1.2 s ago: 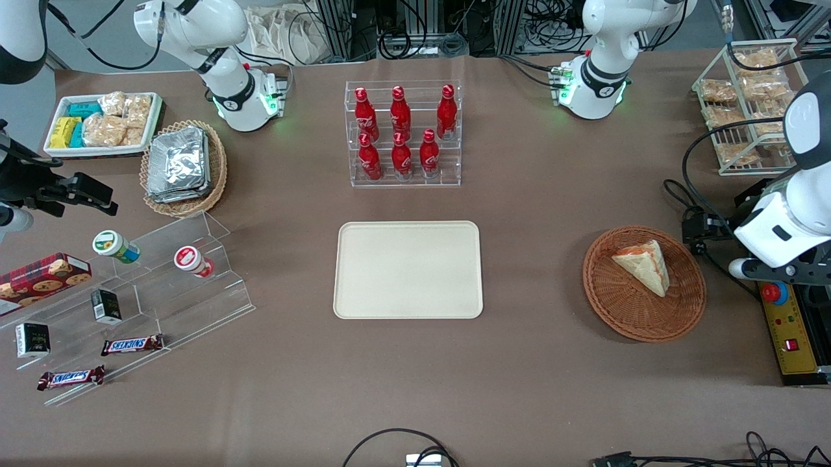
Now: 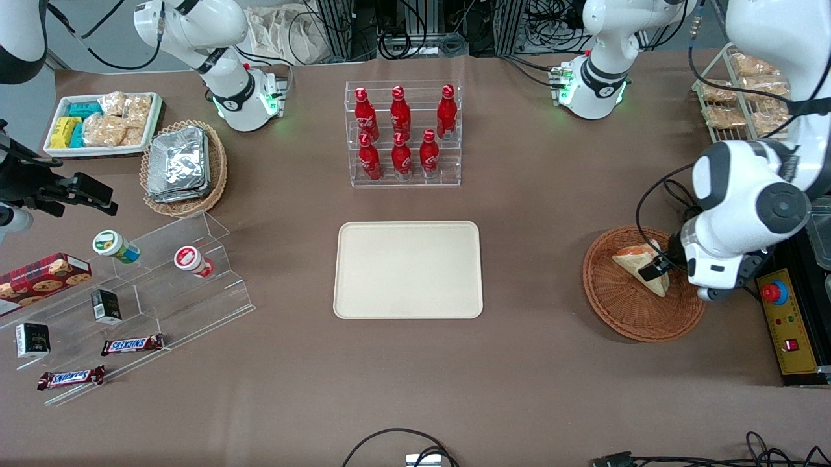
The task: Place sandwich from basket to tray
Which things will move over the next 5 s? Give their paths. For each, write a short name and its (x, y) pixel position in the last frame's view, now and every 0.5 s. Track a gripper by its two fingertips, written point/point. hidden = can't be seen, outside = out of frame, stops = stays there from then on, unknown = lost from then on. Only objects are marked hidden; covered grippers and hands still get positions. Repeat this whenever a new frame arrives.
triangular sandwich: (645, 266) (645, 266) (646, 266) (650, 271) (639, 277) (520, 289) (473, 284) (457, 280) stops
gripper: (644, 272)/(673, 250) (639, 261)/(660, 235) (636, 262)/(650, 239) (646, 263)/(651, 254) (636, 265)/(641, 260) (515, 266)/(522, 264) (462, 266)/(468, 265) (450, 264)/(472, 261) (490, 271)/(530, 260) (551, 230)/(591, 218) (637, 224)/(681, 215)

